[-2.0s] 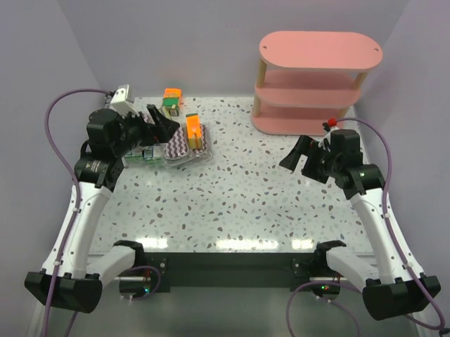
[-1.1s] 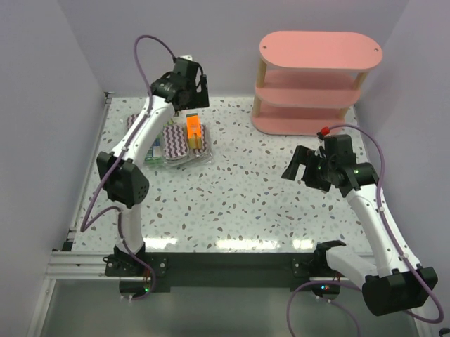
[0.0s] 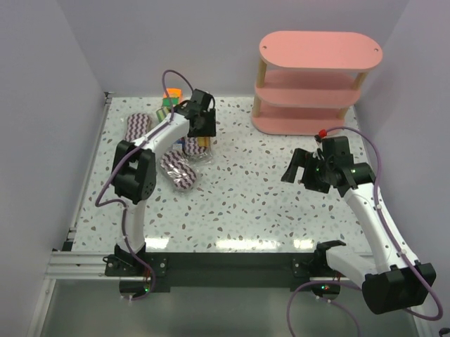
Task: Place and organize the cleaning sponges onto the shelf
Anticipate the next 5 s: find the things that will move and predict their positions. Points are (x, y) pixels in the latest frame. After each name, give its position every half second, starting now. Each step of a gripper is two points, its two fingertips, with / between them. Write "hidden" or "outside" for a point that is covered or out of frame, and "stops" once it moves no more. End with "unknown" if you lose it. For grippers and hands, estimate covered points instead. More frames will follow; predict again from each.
orange sponge pack: (202, 131) (220, 125) (228, 140) (236, 137) (240, 140) (242, 141) (257, 132) (284, 99) (297, 56) (340, 42) (363, 36)
purple zigzag sponge pack: (179, 170) (179, 190) stops
robot's left gripper: (199, 135)/(213, 135) (216, 134)/(224, 131) (232, 149)/(235, 143) (240, 146)/(241, 140) (245, 150)/(246, 143) (242, 154)/(246, 142) (210, 154)/(218, 141) (185, 162)/(198, 150) (185, 165)/(200, 154) (184, 161)/(199, 151) (187, 164)/(201, 154)
robot's right gripper: (283, 179)/(306, 186) (279, 177)/(300, 185) (262, 160)/(269, 175) (248, 156)/(250, 167) (244, 154)/(245, 159) (245, 155)/(245, 155) (256, 147)/(256, 147) (282, 118)/(282, 118) (294, 80)/(294, 80) (339, 51)/(339, 51) (362, 44)/(362, 45)

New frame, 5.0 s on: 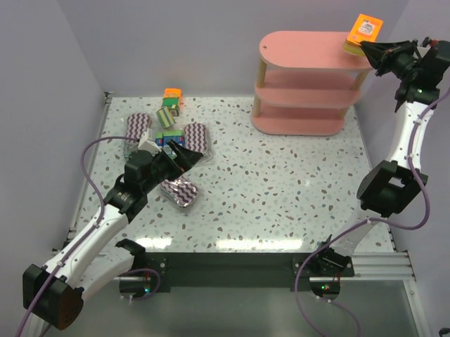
orange sponge pack: (364, 35) (358, 46) (364, 48) stops
robot's left gripper: (187, 164)/(201, 154) (189, 162)/(203, 153) (190, 164)/(204, 155) (190, 164)/(204, 155) (191, 165)/(204, 155) (192, 166)/(205, 156) (192, 166)/(206, 157) (192, 166)/(206, 157) (192, 166)/(206, 157) (189, 166)/(204, 156) (161, 147)/(178, 134)
robot's right gripper: (362, 44)/(361, 44) (359, 54)/(359, 54) (368, 55)/(367, 56) (372, 50)/(366, 65) (377, 49)/(373, 65) (371, 49)/(367, 65) (379, 45)/(375, 61) (384, 39)/(380, 55) (386, 37)/(382, 55) (383, 46)/(382, 69) (325, 94)/(334, 112)

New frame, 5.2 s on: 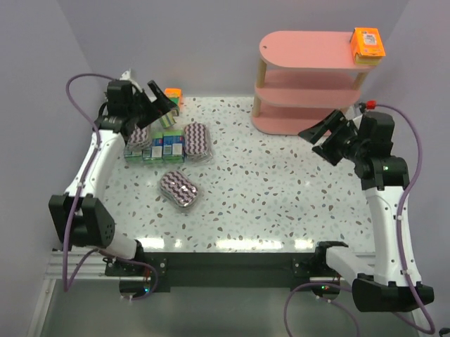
orange sponge pack: (165, 117) (165, 117) (165, 117) (173, 121) (211, 136) (236, 157) (252, 182) (256, 187) (251, 185) (246, 183) (245, 183)
robot's left gripper: (157, 117)/(175, 105) (159, 109)/(181, 103) (154, 121)/(176, 117) (166, 123)/(171, 123) (182, 124)/(188, 121) (239, 189)/(246, 183) (237, 201)/(251, 190) (232, 161)/(233, 161) (237, 191)/(237, 191) (238, 204)/(238, 204) (227, 193)/(228, 193)
robot's right gripper: (301, 133)/(314, 147) (298, 155)/(313, 168) (296, 154)/(312, 167) (296, 153)/(311, 166) (295, 153)/(310, 166) (292, 163)/(307, 175) (290, 178)/(304, 187) (286, 196)/(286, 196) (273, 189)/(273, 189) (257, 174)/(259, 175) (255, 187)/(266, 194)

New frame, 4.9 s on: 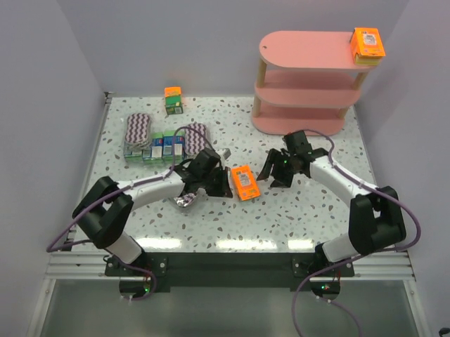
orange sponge pack: (245, 183) (245, 183) (242, 174) (247, 150) (296, 50) (324, 48) (327, 47) (331, 46) stops
robot's left gripper: (232, 195)/(232, 195) (217, 190)/(217, 190) (214, 195)/(214, 195) (211, 193)/(211, 193) (213, 183)/(213, 183) (210, 179)/(210, 179) (210, 179)/(210, 179) (203, 177)/(212, 176) (167, 120)/(185, 112) (160, 93)/(179, 84) (161, 95)/(179, 85)
robot's right gripper: (258, 179)/(270, 185) (248, 192)/(254, 199) (247, 190)/(248, 191) (250, 162)/(250, 162) (301, 63)/(301, 64) (327, 58)/(327, 58) (334, 55)/(334, 56) (336, 50)/(332, 68) (295, 103)/(301, 119) (284, 170)/(298, 183) (283, 176)/(298, 189)

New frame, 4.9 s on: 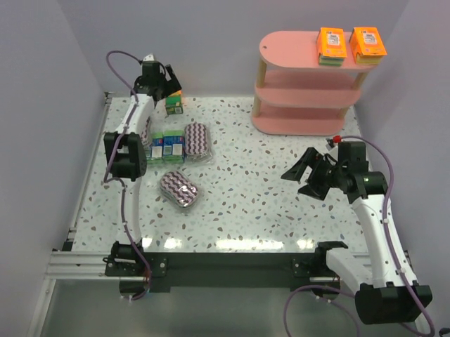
orange and green sponge pack: (174, 100) (174, 100) (174, 100) (177, 102) (184, 102) (203, 118) (229, 182) (235, 203) (238, 207) stops
robot's left gripper: (161, 95)/(179, 86) (162, 105)/(177, 93) (166, 108)/(174, 100) (170, 109)/(177, 103) (175, 106)/(180, 101) (192, 104)/(196, 102) (219, 174)/(221, 176) (226, 187)/(236, 194) (212, 184)/(228, 190) (211, 207)/(228, 209) (219, 205)/(235, 207)
robot's right gripper: (283, 176)/(299, 189) (281, 173)/(296, 186) (280, 172)/(294, 185) (279, 170)/(293, 184) (278, 169)/(291, 182) (278, 169)/(291, 182) (278, 171)/(292, 182) (270, 181)/(287, 189) (261, 196)/(274, 199) (252, 200)/(264, 201) (246, 204)/(251, 204)

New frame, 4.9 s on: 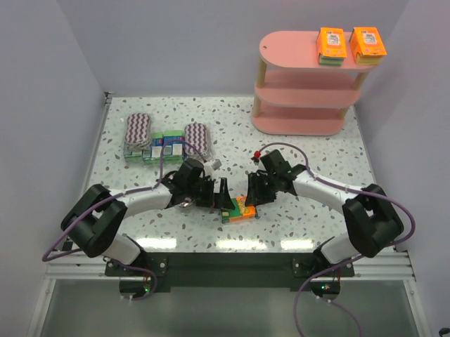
orange and green sponge pack: (238, 209) (241, 205) (282, 171) (274, 184) (264, 196) (261, 202) (261, 202) (262, 202) (262, 202) (262, 202) (264, 194)
robot's left gripper: (218, 206)/(234, 208) (219, 191)/(236, 192) (202, 172)/(220, 171) (196, 176)/(214, 175) (174, 180)/(195, 177) (161, 165)/(183, 157) (164, 168)/(187, 160) (170, 171)/(192, 164) (172, 171)/(195, 165) (177, 170)/(199, 164) (178, 171)/(200, 166)
robot's right gripper: (246, 204)/(253, 204) (251, 198)/(251, 198) (284, 167)/(284, 166) (272, 177)/(272, 176) (252, 204)/(252, 203) (234, 236)/(248, 217) (241, 222)/(263, 223) (244, 213)/(256, 230) (257, 208)/(263, 227) (254, 205)/(259, 224) (258, 193)/(259, 212)

